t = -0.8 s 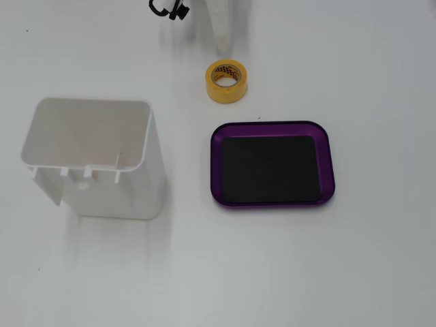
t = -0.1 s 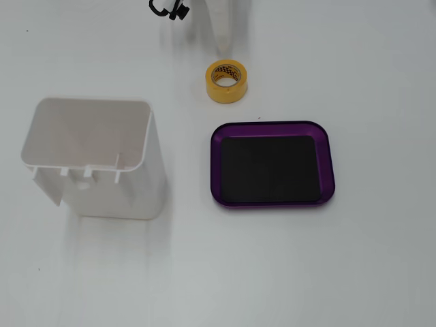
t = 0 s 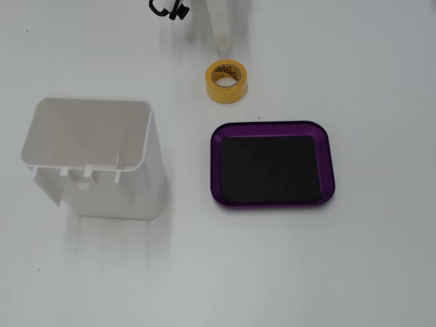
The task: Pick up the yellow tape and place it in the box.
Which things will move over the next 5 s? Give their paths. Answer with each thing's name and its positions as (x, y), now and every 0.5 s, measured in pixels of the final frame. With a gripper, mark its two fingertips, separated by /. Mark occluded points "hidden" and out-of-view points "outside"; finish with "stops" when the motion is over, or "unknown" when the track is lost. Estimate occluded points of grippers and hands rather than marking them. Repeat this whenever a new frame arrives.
yellow tape roll: (226, 81) (226, 81) (226, 81) (226, 81) (226, 81) (226, 81) (226, 81) (238, 77) (257, 71) (289, 95) (267, 152)
white robot gripper: (223, 50)/(223, 46) (223, 50)/(223, 46) (224, 53)/(223, 48) (196, 54)/(198, 41) (226, 55)/(222, 40) (243, 66)/(236, 50) (237, 78)/(232, 62) (240, 77)/(237, 64) (255, 70)/(252, 61) (286, 93)/(281, 84) (264, 150)/(261, 137)

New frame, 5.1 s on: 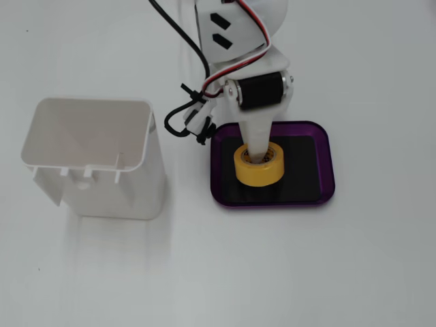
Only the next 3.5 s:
yellow tape roll: (259, 164) (259, 176) stops
white robot gripper: (257, 161)/(254, 149) (256, 154)/(253, 136) outside (230, 49)/(229, 42) stops

